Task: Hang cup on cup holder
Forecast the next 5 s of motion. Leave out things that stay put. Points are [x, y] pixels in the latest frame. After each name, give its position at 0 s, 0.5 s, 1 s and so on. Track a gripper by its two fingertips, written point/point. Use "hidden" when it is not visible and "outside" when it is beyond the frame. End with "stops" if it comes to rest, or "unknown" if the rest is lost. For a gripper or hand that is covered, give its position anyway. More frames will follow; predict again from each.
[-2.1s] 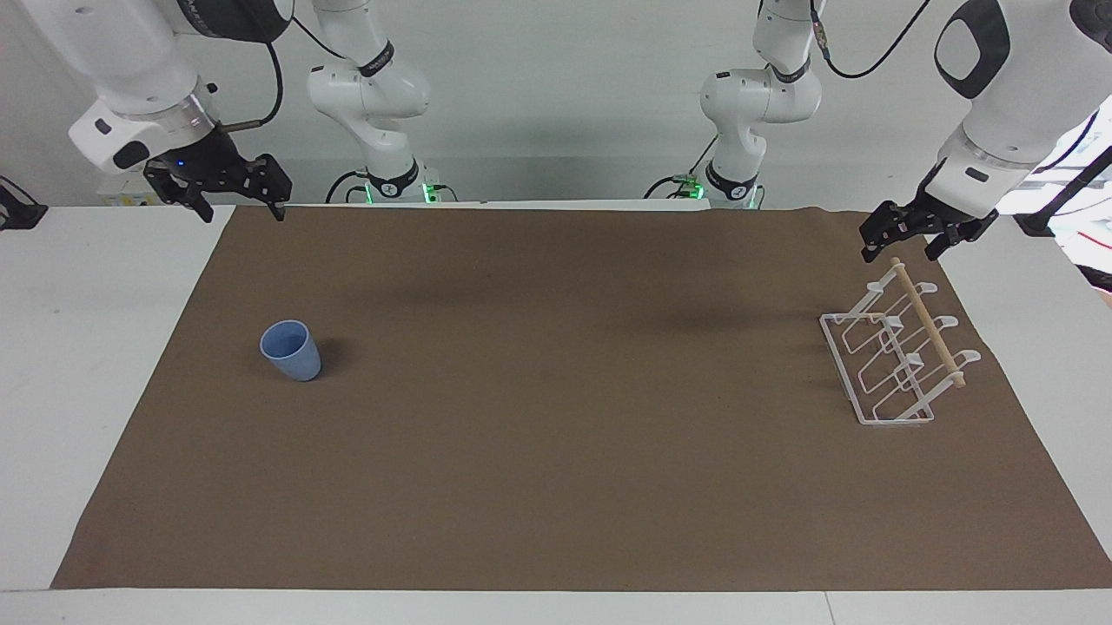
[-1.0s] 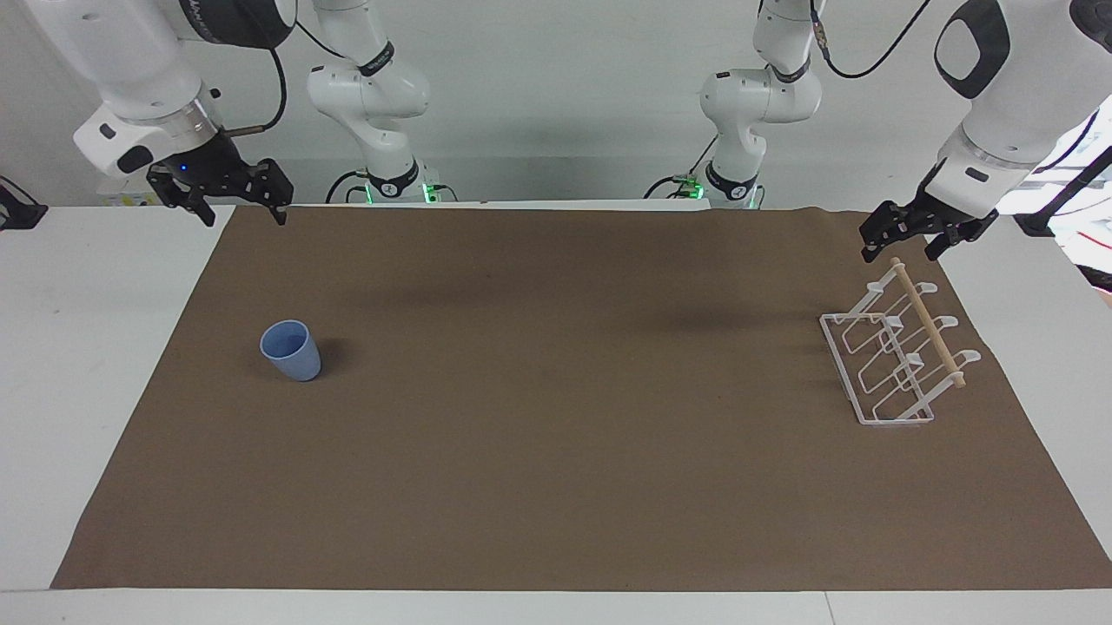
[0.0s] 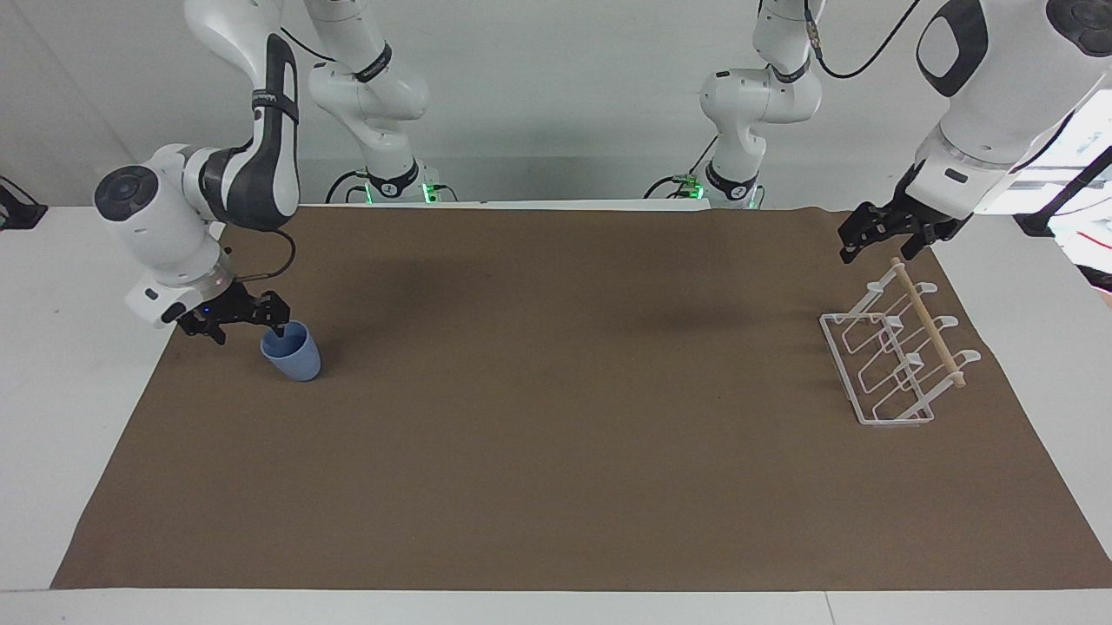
blue plastic cup: [290, 351] [290, 351] [290, 349] [293, 333] [355, 298] [468, 263] [566, 245] [580, 240] [588, 238] [586, 235] [597, 241]
robot's left gripper: [851, 257]/[909, 253] [802, 261]/[837, 236] [775, 264]/[781, 223] [737, 263]/[734, 219] [724, 262]/[715, 218] [678, 263]/[665, 217] [612, 263]/[598, 218] [580, 262]/[571, 217] [574, 261]/[566, 223] [570, 258]/[564, 220] [588, 267]/[583, 230]
robot's right gripper: [224, 340]/[279, 333] [241, 351]/[290, 344] [264, 351]/[283, 348] [267, 348]/[270, 347] [342, 304]/[344, 303] [469, 272]/[471, 270] [562, 258]/[563, 257] [567, 255]/[568, 253] [573, 253]/[575, 251] [565, 261]/[576, 250] [455, 299]/[493, 272]

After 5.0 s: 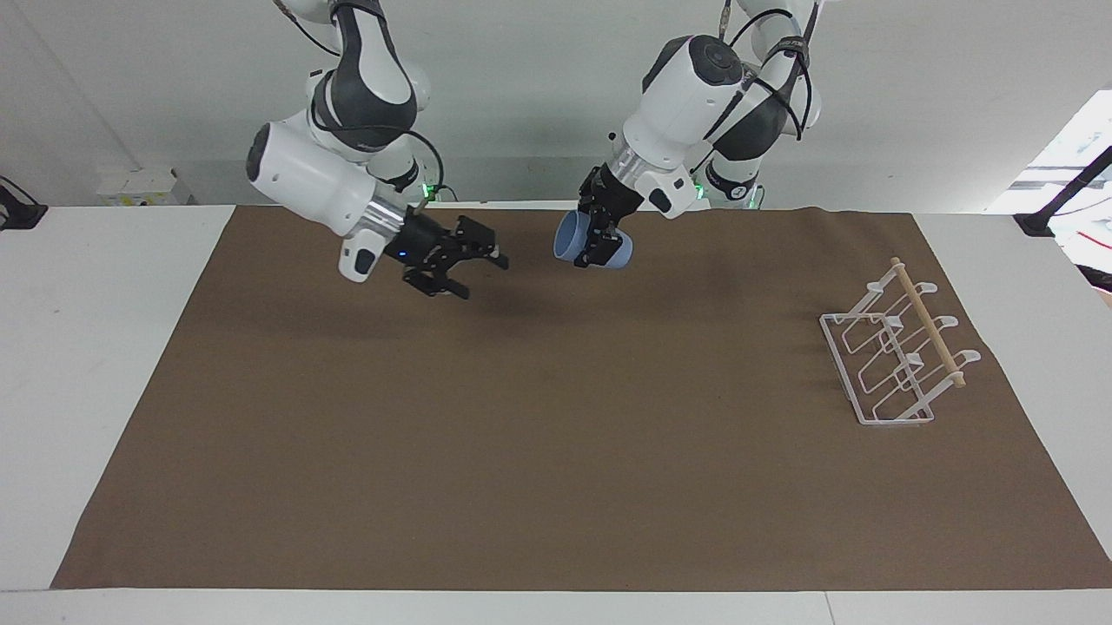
blue plastic cup: [592, 240] [684, 266] [797, 291] [881, 300] [912, 309] [918, 326] [920, 342] [919, 355] [900, 368] stops
robot's left gripper: [584, 265]/[579, 228] [693, 293]/[694, 257] [793, 330]/[787, 290] [902, 326]/[882, 286] [922, 338]/[903, 297] [926, 355]/[910, 313] [930, 371]/[915, 329] [930, 380]/[916, 338] [944, 386]/[925, 338] [970, 375]/[945, 326] [1008, 313]/[985, 258]
robot's right gripper: [466, 295]/[502, 268] [307, 314]/[359, 299] [198, 242]/[262, 235] [215, 213]/[280, 212] stops

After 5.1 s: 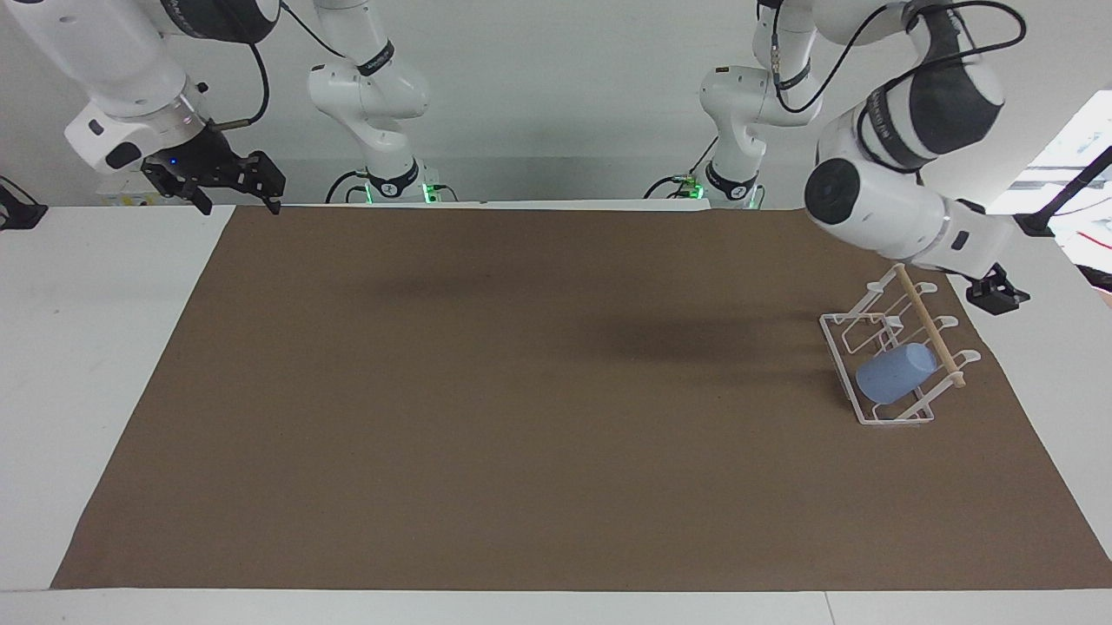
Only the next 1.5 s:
robot's left gripper: [1025, 294]/[1004, 239] [984, 282]/[997, 231] [876, 274]/[922, 250] [821, 248]/[876, 243]

